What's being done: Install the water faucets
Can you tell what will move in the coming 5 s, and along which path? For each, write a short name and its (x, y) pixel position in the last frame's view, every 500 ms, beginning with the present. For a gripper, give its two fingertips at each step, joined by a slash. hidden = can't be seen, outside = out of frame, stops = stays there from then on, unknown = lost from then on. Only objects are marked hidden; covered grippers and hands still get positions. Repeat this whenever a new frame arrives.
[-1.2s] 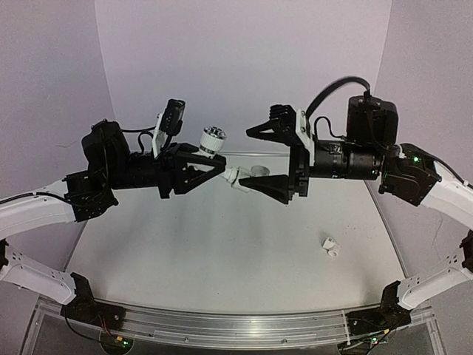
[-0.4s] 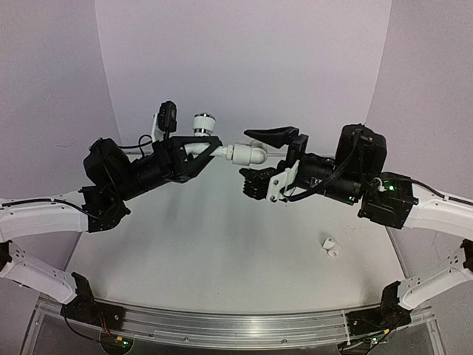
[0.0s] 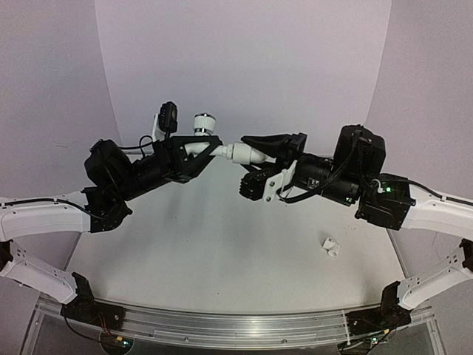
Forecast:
white faucet with chrome-topped knob: (205, 139) (207, 144) (207, 148) (209, 149) (209, 145) (209, 145) (216, 135) (246, 133) (289, 158) (300, 171) (302, 178)
white elbow pipe fitting: (250, 153) (251, 159) (252, 167) (252, 167) (251, 162) (251, 160) (254, 150) (273, 148) (305, 170) (313, 183) (315, 190)
left gripper: (220, 138)/(223, 143) (223, 147)/(223, 150) (225, 154)/(224, 151) (226, 155)/(225, 153) (225, 149)/(224, 150) (225, 147)/(225, 150) (221, 143)/(221, 146) (213, 143)/(208, 149) (205, 150)/(187, 162) (196, 149)/(179, 157) (188, 147)/(175, 151)
right gripper: (241, 164)/(241, 138) (238, 166)/(240, 147) (236, 162)/(237, 156) (244, 183)/(250, 139) (243, 177)/(245, 150) (239, 171)/(240, 148) (242, 161)/(245, 139) (262, 157)/(268, 138) (297, 173)/(305, 164) (306, 184)/(315, 178) (307, 190)/(317, 184)

